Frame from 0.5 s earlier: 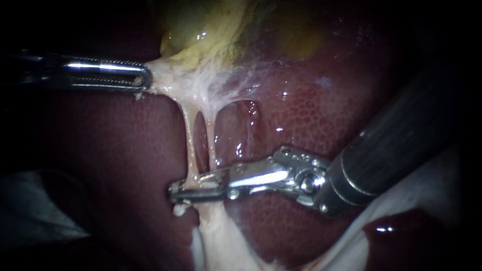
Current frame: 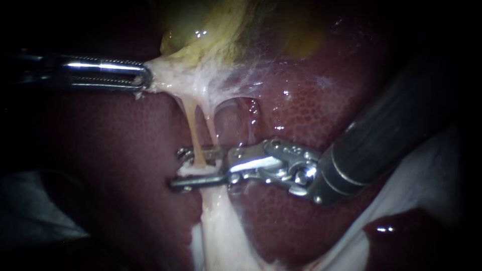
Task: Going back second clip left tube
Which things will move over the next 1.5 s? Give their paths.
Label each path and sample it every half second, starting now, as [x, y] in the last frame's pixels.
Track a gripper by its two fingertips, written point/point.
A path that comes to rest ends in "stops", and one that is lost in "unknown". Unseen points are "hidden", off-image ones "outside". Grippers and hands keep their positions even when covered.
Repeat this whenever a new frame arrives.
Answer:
right gripper: [178, 154]/[169, 184] [206, 151]/[203, 190] [269, 133]/[267, 179] [293, 129]/[291, 177]

